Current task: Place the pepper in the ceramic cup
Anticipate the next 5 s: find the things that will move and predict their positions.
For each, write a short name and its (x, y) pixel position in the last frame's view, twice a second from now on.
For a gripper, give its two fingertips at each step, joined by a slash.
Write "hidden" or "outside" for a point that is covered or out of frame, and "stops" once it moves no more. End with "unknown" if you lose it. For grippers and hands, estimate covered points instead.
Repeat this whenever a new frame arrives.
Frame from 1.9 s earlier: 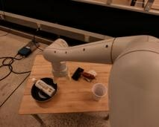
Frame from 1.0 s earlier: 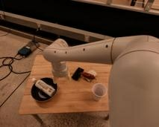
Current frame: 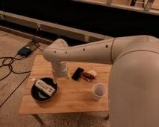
robot's right gripper: (56, 84)/(71, 82) (56, 84)/(71, 82) (61, 82)/(75, 79) (69, 79)/(82, 73) (75, 74)/(86, 68) (79, 73)/(89, 67) (82, 74)/(91, 68) (82, 77)/(92, 70) (83, 79)/(92, 72) (83, 80)/(93, 74) (85, 79)/(91, 75)

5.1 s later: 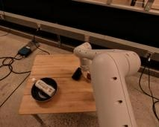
dark red pepper: (88, 76) (88, 76) (88, 74) (87, 74) (89, 76) (93, 78) (97, 81) (97, 84) (98, 86) (98, 87) (97, 88)
robot's right gripper: (85, 79)/(91, 75) (87, 77)/(88, 76) (86, 74)/(87, 74) (86, 74)/(86, 73) (87, 74)/(88, 73) (93, 75)/(94, 75) (96, 79)/(97, 78) (96, 82)/(97, 82) (98, 83)/(99, 82) (97, 84)/(98, 84) (95, 85)/(98, 84)

